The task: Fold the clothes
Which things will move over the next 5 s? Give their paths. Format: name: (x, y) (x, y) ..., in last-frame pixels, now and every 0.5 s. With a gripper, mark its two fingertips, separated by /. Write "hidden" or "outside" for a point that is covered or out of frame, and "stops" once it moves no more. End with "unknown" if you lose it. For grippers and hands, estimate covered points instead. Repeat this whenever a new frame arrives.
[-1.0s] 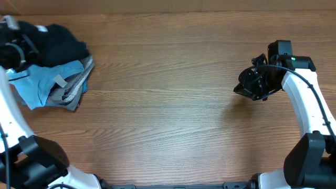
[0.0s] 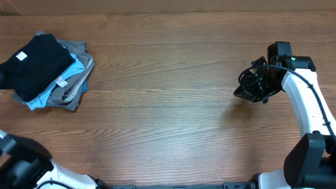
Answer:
robot's left gripper: outside (33, 61)/(35, 59) (56, 89)/(96, 88) (56, 87)/(94, 84) (57, 85)/(95, 82) (57, 85)/(95, 82) (56, 85)/(94, 82) (56, 85)/(94, 82) (56, 85)/(94, 82) (56, 85)/(94, 82) (55, 63)/(97, 65)
robot's right gripper: (234, 94)/(235, 95) (236, 89)/(237, 90) (243, 77)/(268, 75) (242, 80)/(268, 77) (240, 86)/(267, 80) (236, 99)/(269, 79) (224, 118)/(252, 103) (222, 122)/(248, 108) stops

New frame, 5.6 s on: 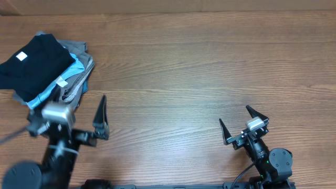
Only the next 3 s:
robot's left gripper: (59, 88)/(101, 94) (81, 109)/(115, 113) (96, 109)/(125, 112) stops

